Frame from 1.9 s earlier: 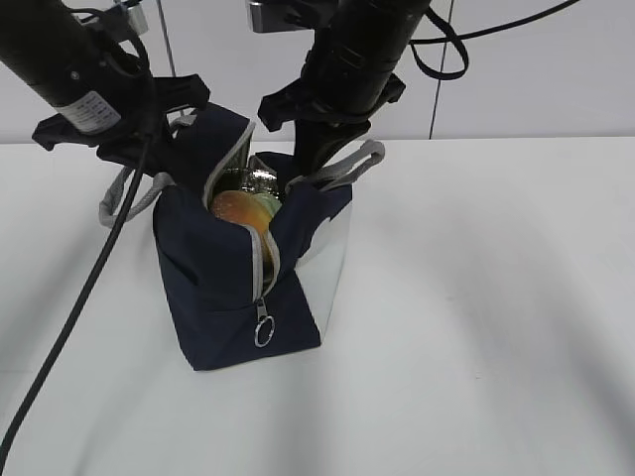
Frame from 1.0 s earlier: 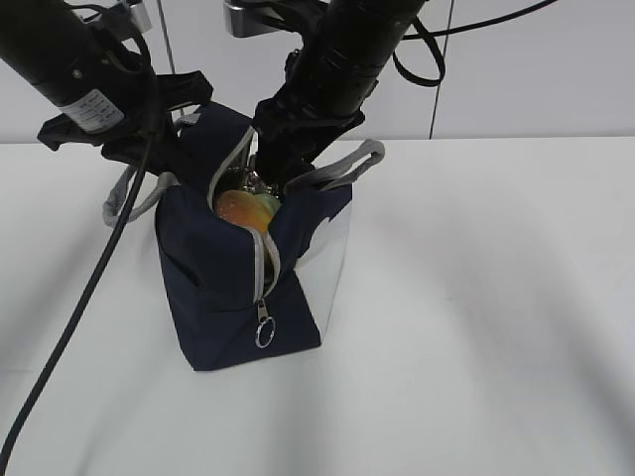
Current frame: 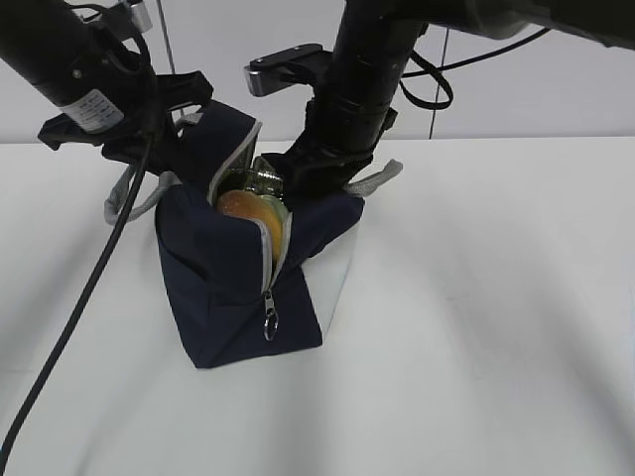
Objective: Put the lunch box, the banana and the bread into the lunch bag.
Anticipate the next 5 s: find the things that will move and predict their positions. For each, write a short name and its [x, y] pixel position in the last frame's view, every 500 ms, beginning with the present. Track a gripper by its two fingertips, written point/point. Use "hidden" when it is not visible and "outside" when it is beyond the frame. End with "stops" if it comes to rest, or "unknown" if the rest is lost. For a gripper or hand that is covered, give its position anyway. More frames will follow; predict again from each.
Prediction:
navy lunch bag: [254, 246] [268, 234] [300, 216] [338, 199] [321, 232] [323, 246] [323, 249] stops
robot's left gripper: [187, 175]/[187, 175] [191, 175]/[191, 175] [211, 156]/[211, 156] [268, 125]/[268, 125] [283, 140]/[283, 140] [291, 160]/[291, 160] [259, 167]/[300, 162] [206, 122]/[252, 124] [146, 151]/[194, 157] [105, 188]/[147, 199] [108, 195]/[145, 208]
robot's right gripper: [319, 201]/[321, 200] [324, 138]/[325, 137] [325, 91]/[326, 90] [348, 64]/[350, 64] [361, 152]/[363, 151] [360, 179]/[364, 178] [329, 158]/[387, 142] [388, 137]/[435, 125] [429, 205]/[474, 187] [391, 375]/[417, 330] [361, 456]/[377, 396]

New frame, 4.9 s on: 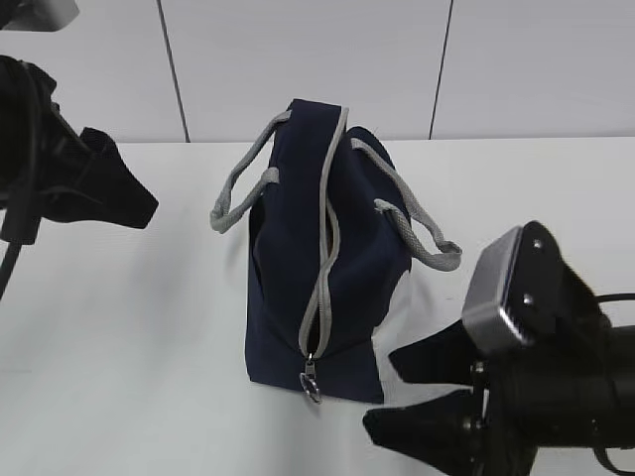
robot's right gripper: [375, 423]/[395, 368] outside/[356, 466] [319, 469]/[333, 419] [314, 430]/[327, 392] [306, 453]/[317, 418] [308, 428]/[319, 396] [308, 406]/[317, 383] [311, 390]/[311, 390] [323, 393]/[323, 393] [336, 389]/[336, 389] [343, 364]/[343, 364]

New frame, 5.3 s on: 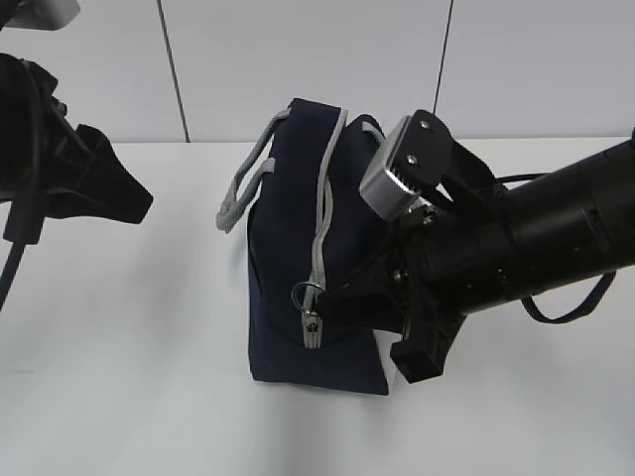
robot's left gripper: [111, 197]/[141, 209] [125, 193]/[153, 205] [162, 182]/[188, 194] [208, 204]/[232, 215] [222, 207]/[246, 215] [234, 232]/[256, 246] [240, 240]/[262, 255] [246, 228]/[264, 237] [261, 238]/[261, 239] [265, 245]/[266, 245] [264, 254]/[264, 255]
robot's right gripper: [323, 319]/[323, 319] [316, 259]/[316, 259] [309, 174]/[309, 174] [319, 136]/[319, 136] [319, 136]/[319, 136] [318, 136]/[318, 136] [314, 142]/[314, 142] [313, 142]/[313, 142] [308, 134]/[308, 134] [322, 100]/[322, 100] [328, 92]/[328, 92]

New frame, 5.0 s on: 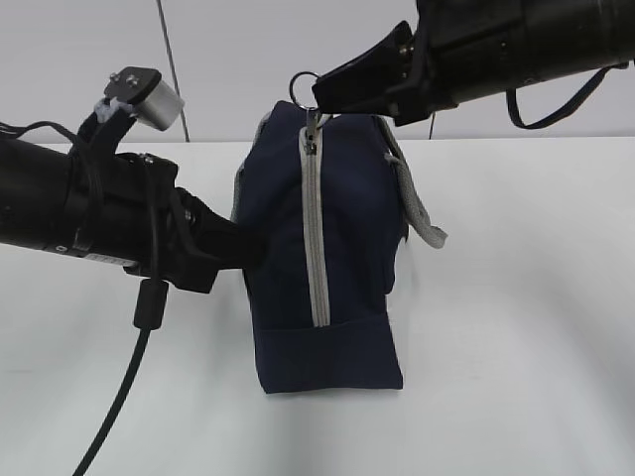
navy lunch bag: [321, 244] [321, 250] [321, 256] [321, 262] [321, 266] [321, 270] [322, 270] stops
robot's left gripper: [264, 254]/[264, 254] [266, 266]/[267, 266] [265, 274]/[265, 274] [261, 301]/[261, 302] [259, 309]/[259, 309] [256, 322]/[257, 322] [258, 329]/[258, 330] [260, 270]/[292, 278] [233, 151]/[270, 129] [235, 142]/[268, 119] [170, 84]/[204, 65]
robot's right gripper: [322, 93]/[322, 93] [341, 73]/[341, 73] [321, 71]/[321, 71] [320, 94]/[320, 94] [334, 94]/[334, 94] [339, 96]/[339, 96] [336, 102]/[336, 102] [334, 106]/[334, 106] stops

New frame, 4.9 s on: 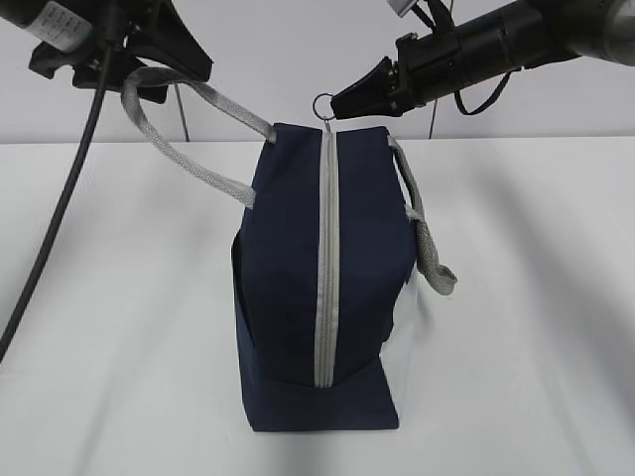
robot's left gripper: [171, 91]/[205, 73] [206, 99]/[237, 81] [246, 132]/[276, 113] [279, 141]/[305, 126] [288, 137]/[289, 137] [296, 133]/[297, 133] [297, 135]/[297, 135] [307, 132]/[307, 132] [312, 127]/[313, 126] [316, 115]/[317, 114] [320, 109]/[320, 109]
robot's right gripper: [336, 108]/[336, 108] [336, 108]/[336, 108] [338, 113]/[338, 113] [339, 115]/[339, 115] [340, 117]/[340, 117] [345, 119]/[345, 119] [348, 149]/[348, 149] [359, 166]/[359, 166] [364, 170]/[364, 170] [361, 167]/[361, 167] [358, 165]/[358, 165]

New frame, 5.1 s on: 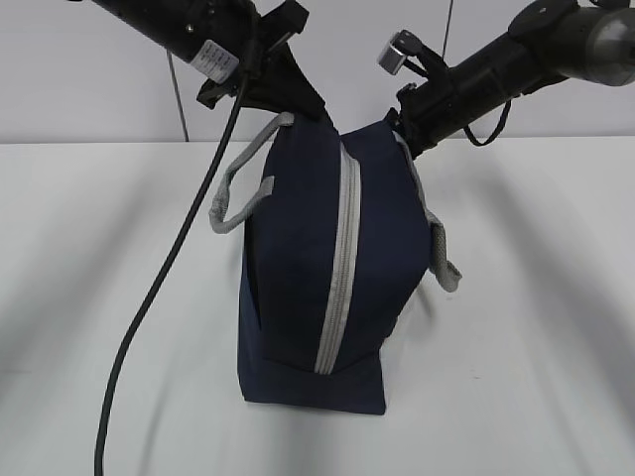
navy lunch bag: [329, 264] [322, 262] [316, 259] stops
robot's left gripper: [320, 109]/[320, 109] [298, 109]/[325, 92] [243, 92]/[280, 82] [166, 48]/[211, 41] [56, 80]/[100, 80] outside outside outside outside outside outside
robot's right gripper: [358, 165]/[358, 165] [351, 171]/[360, 158] [390, 124]/[406, 120] [414, 93]/[435, 102] [493, 120]/[521, 128] outside outside outside stops

